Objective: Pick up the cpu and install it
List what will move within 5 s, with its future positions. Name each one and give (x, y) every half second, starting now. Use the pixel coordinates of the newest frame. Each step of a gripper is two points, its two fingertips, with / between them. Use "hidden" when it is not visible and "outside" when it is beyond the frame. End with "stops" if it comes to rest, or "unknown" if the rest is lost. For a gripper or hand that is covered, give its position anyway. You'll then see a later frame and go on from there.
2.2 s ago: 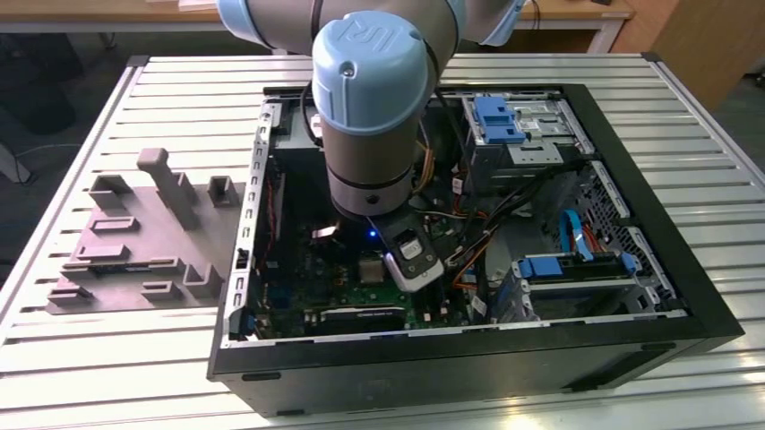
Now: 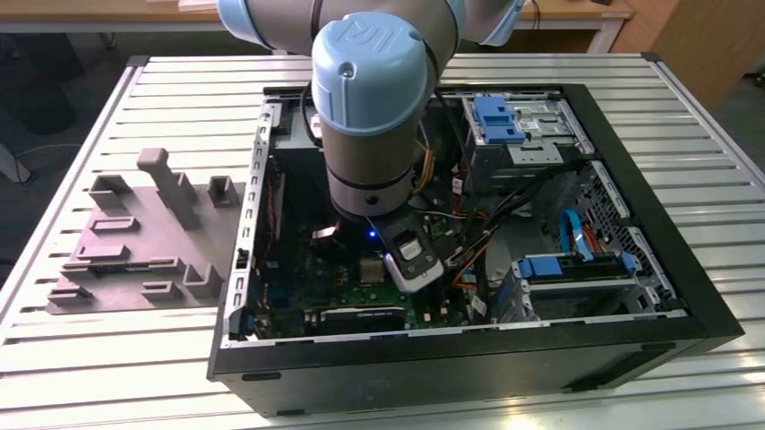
gripper: (392, 276)/(365, 279) (392, 277)/(365, 279) (395, 276)/(362, 279) (395, 274)/(362, 277) (391, 271)/(365, 273) (384, 272)/(372, 273) (378, 272)/(378, 272) stops

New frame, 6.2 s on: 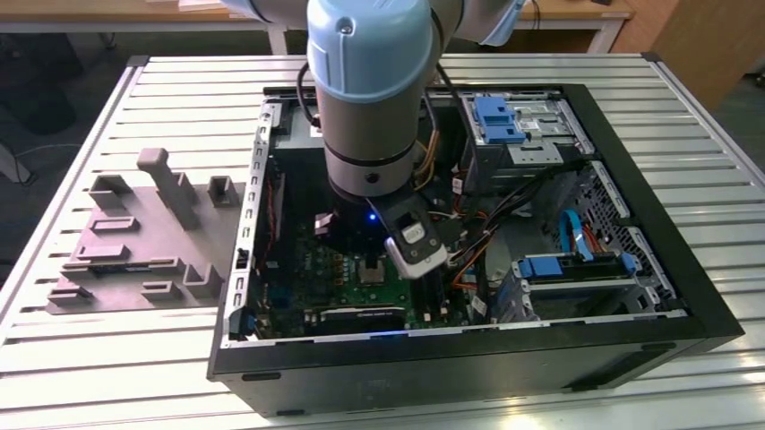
gripper: (378, 267)/(378, 267) (378, 266)/(378, 267) (378, 266)/(378, 266) (378, 265)/(378, 265) (378, 263)/(378, 263) (378, 261)/(378, 261) (378, 259)/(378, 259) (378, 256)/(378, 256) stops

